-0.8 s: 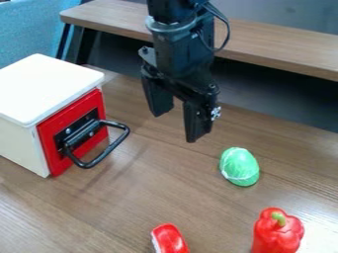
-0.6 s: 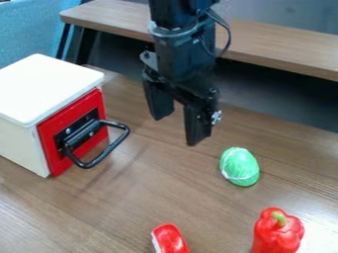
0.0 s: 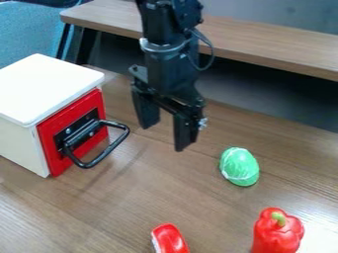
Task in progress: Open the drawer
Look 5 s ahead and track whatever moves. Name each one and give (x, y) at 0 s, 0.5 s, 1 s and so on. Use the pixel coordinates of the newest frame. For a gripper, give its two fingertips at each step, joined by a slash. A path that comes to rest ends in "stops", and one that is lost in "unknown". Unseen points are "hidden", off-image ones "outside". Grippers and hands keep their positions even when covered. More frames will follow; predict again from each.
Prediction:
wooden drawer with red front and black handle: (46, 121) (46, 121) (46, 121) (46, 121) (46, 121) (60, 127) (82, 136) (94, 141) (100, 144) stops
black robot gripper: (150, 126)/(183, 148) (114, 126)/(146, 146) (103, 133)/(134, 152) (92, 141)/(122, 159) (95, 152)/(124, 169) (115, 165)/(144, 182) (144, 177)/(173, 197) (159, 183)/(188, 205) (165, 185)/(193, 209) (159, 154)/(189, 177) (155, 135)/(186, 158)

